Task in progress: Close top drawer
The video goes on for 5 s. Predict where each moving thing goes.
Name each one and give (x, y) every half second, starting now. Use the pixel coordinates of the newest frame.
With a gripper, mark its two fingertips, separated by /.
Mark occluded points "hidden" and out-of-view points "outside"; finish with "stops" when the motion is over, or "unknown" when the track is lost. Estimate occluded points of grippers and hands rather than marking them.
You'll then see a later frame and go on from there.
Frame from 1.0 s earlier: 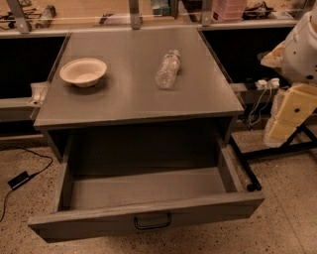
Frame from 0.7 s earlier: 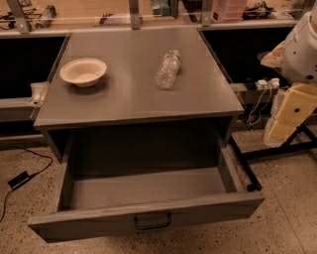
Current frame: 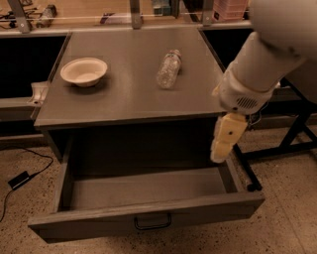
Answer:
gray drawer with black handle: (146, 178) (146, 178) (146, 178) (146, 178) (146, 178) (146, 178) (145, 173) (145, 169) (145, 169) (144, 167) (144, 161)
robot gripper with yellow fingers: (214, 93)/(217, 159) (212, 108)/(205, 167) (209, 124)/(194, 174) (216, 133)/(199, 192) (223, 143)/(205, 210) (227, 158)/(207, 227) (218, 166)/(198, 225) (210, 166)/(191, 217) (212, 164)/(193, 215) (212, 164)/(188, 206) (201, 158)/(179, 199)

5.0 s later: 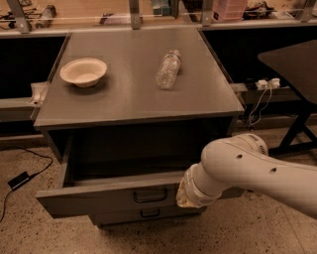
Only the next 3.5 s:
gray drawer with black handle: (144, 161) (142, 153) (141, 147) (141, 142) (141, 137) stops
robot gripper with yellow fingers: (201, 158)/(179, 199) (194, 152)/(173, 190) (186, 152)/(174, 195) (178, 156)/(178, 207) (170, 159)/(182, 220) (171, 156)/(183, 215) (172, 153)/(184, 210) (172, 151)/(184, 207)

